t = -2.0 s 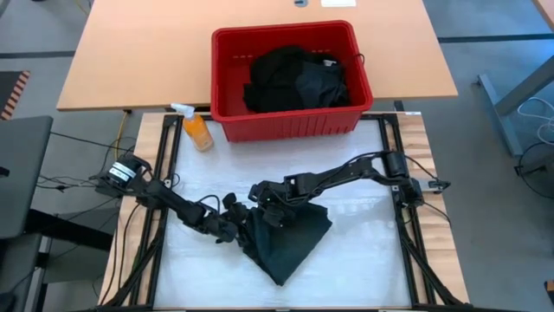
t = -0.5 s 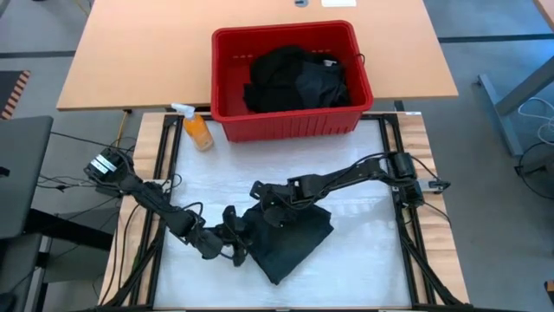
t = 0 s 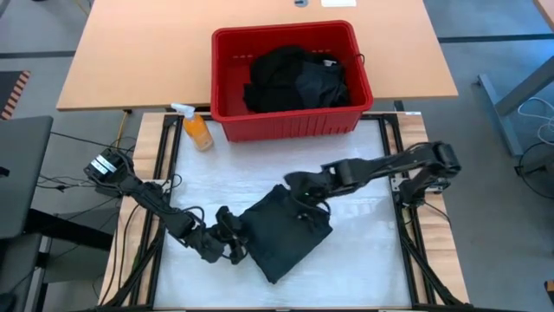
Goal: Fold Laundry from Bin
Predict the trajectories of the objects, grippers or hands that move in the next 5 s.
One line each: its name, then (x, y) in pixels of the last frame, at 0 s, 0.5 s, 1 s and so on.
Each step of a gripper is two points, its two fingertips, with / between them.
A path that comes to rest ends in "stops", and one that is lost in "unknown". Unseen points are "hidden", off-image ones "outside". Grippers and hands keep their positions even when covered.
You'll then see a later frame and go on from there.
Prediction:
left gripper: (249, 234)/(248, 238) (249, 234)/(248, 238) (253, 237)/(251, 241) (253, 237)/(251, 241) (253, 237)/(251, 241) (253, 237)/(251, 241) (253, 237)/(251, 241) (245, 227)/(248, 237) (237, 218)/(244, 232) (250, 221)/(255, 233) (253, 224)/(255, 231)
right gripper: (289, 201)/(294, 216) (287, 205)/(290, 217) (282, 198)/(286, 207) (283, 190)/(286, 195) (284, 189)/(286, 194) (284, 187)/(287, 192) (285, 186)/(287, 191) (283, 185)/(286, 190) (281, 185)/(284, 190) stops

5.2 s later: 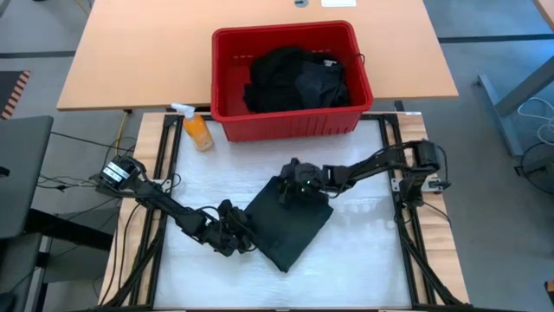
left gripper: (254, 225)/(255, 230) (254, 225)/(255, 230) (254, 225)/(255, 230) (254, 225)/(255, 230) (254, 225)/(255, 230) (254, 225)/(255, 230) (254, 226)/(255, 230) (255, 226)/(256, 231) (255, 226)/(256, 231) (256, 247)/(257, 254) (257, 267)/(258, 277)
right gripper: (278, 182)/(281, 191) (275, 172)/(282, 185) (283, 185)/(290, 197) (302, 213)/(303, 219) (307, 214)/(307, 220) (300, 234)/(300, 240) (296, 246)/(296, 252) (294, 252)/(294, 257) (287, 261)/(287, 266) (280, 249)/(280, 253) (273, 236)/(273, 240)

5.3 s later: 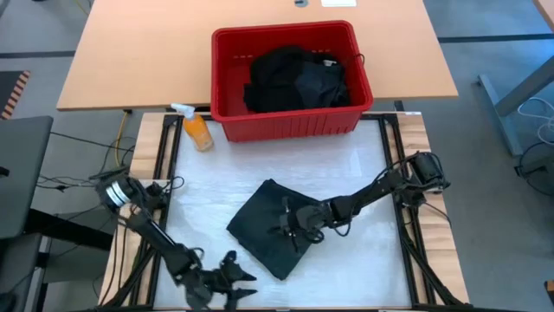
dark teal folded garment: (276, 228) (285, 235) (290, 237) (291, 237) (291, 237) (291, 237) (290, 239) (292, 241) (293, 238) (293, 234) (293, 234)
left gripper: (257, 279)/(258, 291) (251, 252)/(252, 267) (239, 236)/(242, 251) (240, 260)/(241, 273) (247, 267)/(247, 280) (254, 268)/(254, 280) (259, 274)/(260, 288) (262, 283)/(261, 297) (259, 290)/(255, 303) (256, 288)/(253, 302) (269, 262)/(267, 276)
right gripper: (268, 229)/(269, 232) (278, 234)/(279, 238) (272, 229)/(273, 232) (266, 230)/(267, 233) (266, 230)/(267, 234) (266, 230)/(267, 233) (266, 227)/(267, 230) (269, 223)/(270, 227) (274, 221)/(275, 224) (281, 222)/(282, 226) (290, 239)/(291, 246)

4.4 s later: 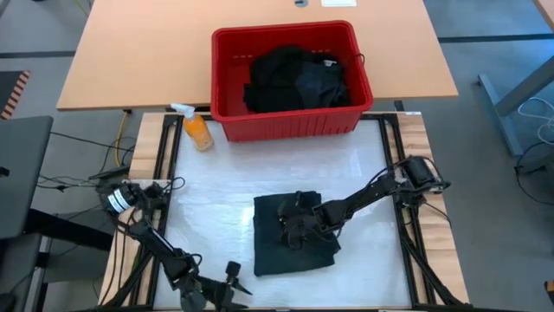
dark teal folded garment: (293, 234) (293, 234) (291, 230) (287, 224) (287, 225) (280, 225) (276, 223) stops
left gripper: (253, 295)/(249, 308) (269, 261)/(268, 277) (262, 251)/(260, 260) (250, 231)/(250, 237) (277, 237)/(275, 242) (278, 244)/(276, 248) (264, 221)/(263, 225) (263, 248)/(263, 254) (261, 244)/(261, 249) (263, 241)/(264, 246) (262, 232)/(263, 239)
right gripper: (279, 218)/(280, 222) (288, 234)/(289, 241) (299, 232)/(300, 239) (310, 214)/(310, 219) (309, 217)/(309, 221) (304, 206)/(304, 211) (305, 221)/(305, 225) (302, 228)/(302, 233) (303, 208)/(304, 217) (296, 190)/(298, 201) (300, 190)/(302, 198)

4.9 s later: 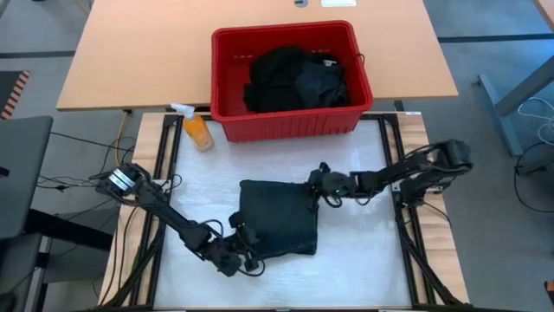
dark teal folded garment: (278, 220) (278, 220) (278, 220) (278, 219) (279, 218) (292, 209) (315, 196) (338, 182) stops
left gripper: (262, 239)/(263, 244) (260, 201)/(263, 218) (251, 198)/(252, 204) (248, 191)/(249, 195) (245, 184)/(245, 187) (243, 183)/(243, 185) (242, 185)/(242, 187) (241, 188)/(241, 190) stops
right gripper: (299, 185)/(301, 192) (302, 213)/(303, 222) (306, 239)/(306, 245) (292, 234)/(292, 240) (277, 229)/(278, 234) (284, 219)/(285, 224) (304, 206)/(305, 211) (324, 193)/(325, 198) (325, 195)/(327, 200) (317, 198)/(319, 207) (308, 151)/(310, 163)

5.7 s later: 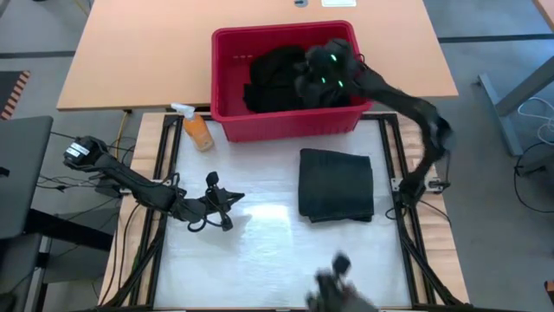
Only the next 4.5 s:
black garment: (280, 78) (280, 78) (279, 78) (278, 77) (281, 70) (319, 152) (336, 221) (314, 232) stops
left gripper: (245, 194)/(245, 196) (244, 194)/(244, 196) (243, 193)/(244, 196) (242, 192)/(243, 196) (244, 191)/(245, 195) (245, 192)/(245, 196) (246, 199)/(247, 203) (250, 212)/(250, 217) (260, 222)/(258, 231) (268, 225)/(266, 240)
right gripper: (294, 67)/(297, 81) (281, 69)/(286, 80) (272, 67)/(276, 74) (266, 62)/(267, 67) (286, 42)/(287, 47) (342, 125)/(344, 130) (355, 207)/(358, 211) (303, 235)/(306, 239) (285, 242)/(290, 249) (286, 242)/(293, 252)

